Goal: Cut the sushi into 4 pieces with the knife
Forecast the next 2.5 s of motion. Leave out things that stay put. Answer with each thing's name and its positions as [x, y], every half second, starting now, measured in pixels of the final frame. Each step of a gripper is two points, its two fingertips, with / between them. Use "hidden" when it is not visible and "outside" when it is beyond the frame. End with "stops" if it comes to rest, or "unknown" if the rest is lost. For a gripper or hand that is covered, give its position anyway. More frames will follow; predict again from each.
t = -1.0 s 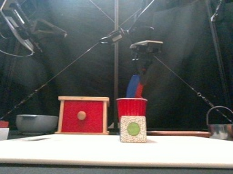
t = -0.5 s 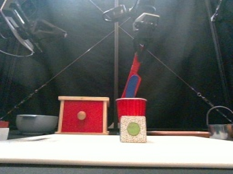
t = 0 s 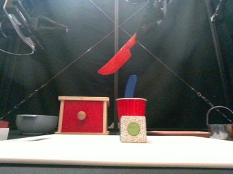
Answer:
red plastic knife: [120, 57] [118, 48] [120, 53] [121, 57] stops
left gripper: [67, 29]/[67, 31] [70, 33]/[69, 36] [78, 37]/[79, 50] [94, 46]/[93, 58] [104, 58]/[102, 69] [106, 64]/[104, 74]
right gripper: [135, 37]/[138, 40] [141, 34]/[142, 38] [146, 42]/[147, 46] [147, 46]/[148, 50] [148, 47]/[149, 51] [148, 48]/[149, 52]

